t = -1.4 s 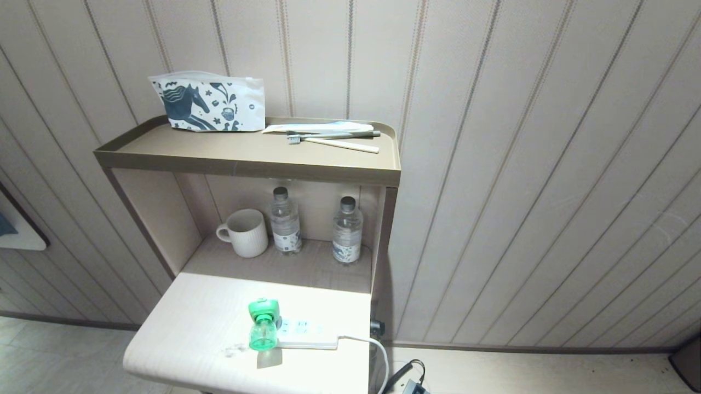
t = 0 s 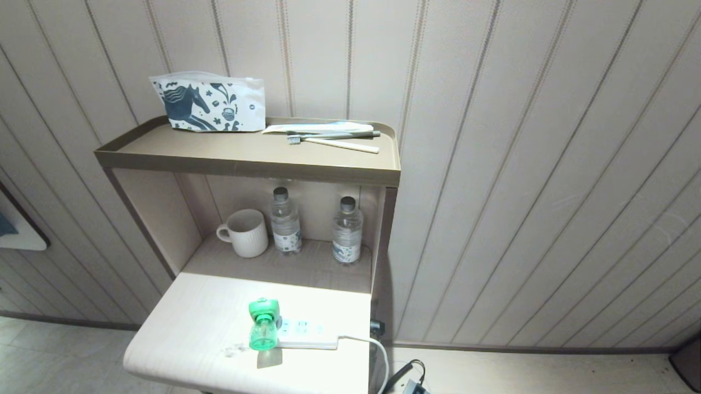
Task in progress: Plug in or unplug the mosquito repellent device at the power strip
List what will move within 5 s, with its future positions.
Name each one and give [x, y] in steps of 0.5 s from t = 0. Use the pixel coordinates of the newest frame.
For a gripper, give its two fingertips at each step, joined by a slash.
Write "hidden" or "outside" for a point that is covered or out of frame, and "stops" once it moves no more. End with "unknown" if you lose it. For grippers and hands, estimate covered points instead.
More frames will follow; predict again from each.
robot's left gripper: outside outside [123, 382]/[166, 387] [184, 356]/[245, 363] [222, 339]/[283, 339] [234, 334]/[292, 329] [239, 334]/[295, 321] [250, 335]/[285, 326] [253, 335]/[282, 327] stops
robot's right gripper: outside outside outside outside outside outside outside outside outside outside [608, 250]/[609, 249]

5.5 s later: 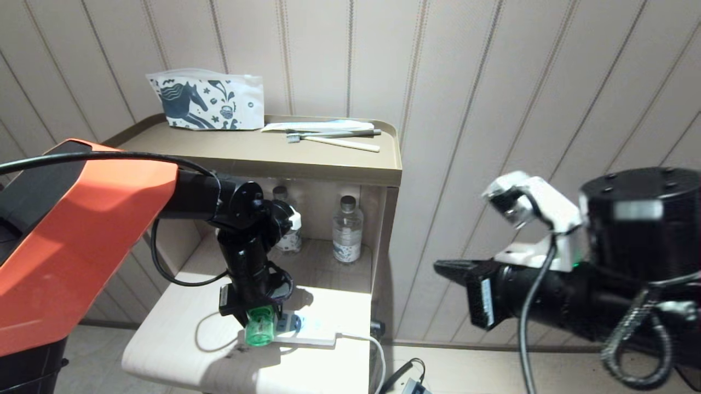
robot's right gripper: [431, 269]/[433, 268] [349, 337]/[350, 336] [326, 343]/[327, 341] [321, 350]/[322, 349] [324, 357]/[325, 356] [324, 356]/[325, 355] [317, 313]/[318, 312] [316, 309]/[317, 308] [318, 332]/[319, 331] [320, 337]/[321, 336] [323, 344]/[324, 343]

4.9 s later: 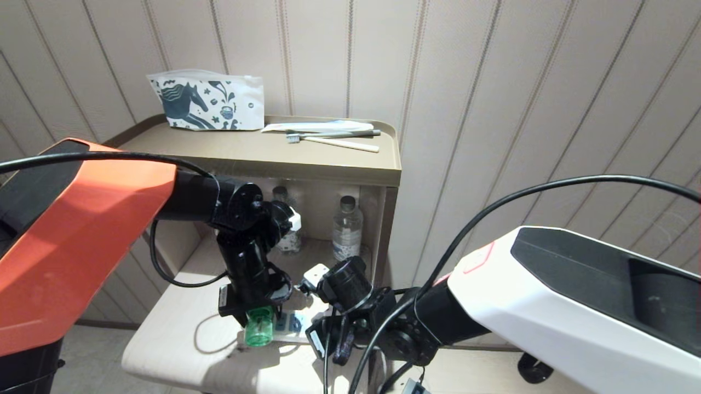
green and white mosquito repellent device: [260, 321] [260, 320] [263, 326] [260, 313] [250, 304] [227, 306] [171, 331] [110, 350] [29, 348] [6, 335] [19, 317]
robot's left gripper: [251, 329]/[281, 321] [252, 327]/[281, 319] [257, 336]/[287, 333] [253, 317]/[282, 312] [247, 311]/[276, 305] [218, 307]/[252, 298] [148, 351]/[192, 342] [118, 353]/[163, 342] [21, 357]/[74, 343] outside/[28, 331] [12, 322]/[62, 308]
robot's right gripper: [323, 343]/[324, 342] [323, 345]/[324, 344] [324, 345]/[325, 344] [324, 347]/[325, 346] [325, 348]/[326, 346] [328, 337]/[329, 336] [332, 333]/[333, 332] [335, 304]/[336, 303] [409, 266]/[411, 265] [644, 252]/[647, 252] outside

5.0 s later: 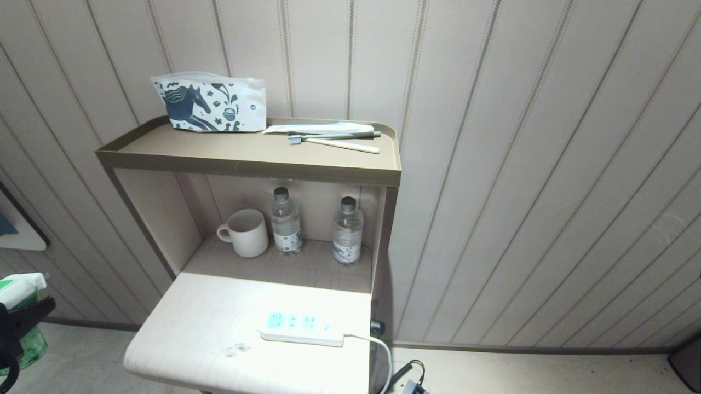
green and white mosquito repellent device: [19, 317] [54, 308] [85, 292] [104, 279] [98, 273] [92, 266] [87, 255] [86, 237] [114, 213] [142, 203] [154, 202]
white power strip: [301, 328] [301, 328] [301, 328] [301, 328] [300, 320] [296, 301] [291, 273] [287, 250] [285, 242] stops
robot's left gripper: [12, 322]/[62, 308] [55, 310]/[99, 299] [97, 283]/[135, 273] [106, 285]/[143, 276] [108, 277]/[145, 269] [88, 267]/[128, 260] [84, 254]/[127, 249] [85, 243]/[128, 238] [119, 205]/[157, 198] [145, 206]/[180, 200] [156, 204]/[189, 198]

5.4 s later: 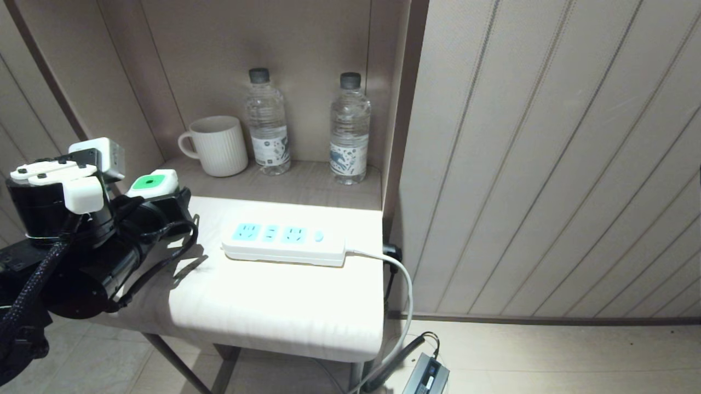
robot's left gripper: [158, 203]/[191, 197] [150, 205]/[202, 195] [138, 200]/[199, 189] [124, 194]/[192, 181] [90, 179]/[168, 166] outside/[24, 142] outside outside outside outside outside

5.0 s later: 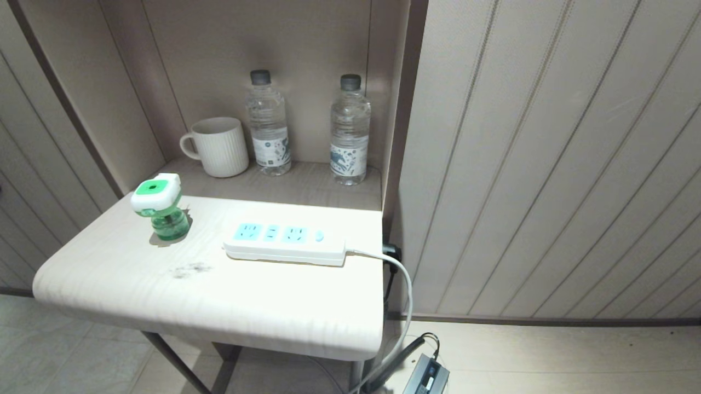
robot's left gripper: outside outside outside outside outside [25, 191]/[94, 182] [81, 193]/[156, 185] [104, 190]/[180, 182] [126, 188]/[199, 178] [120, 186]/[192, 173] [128, 186]/[199, 175]

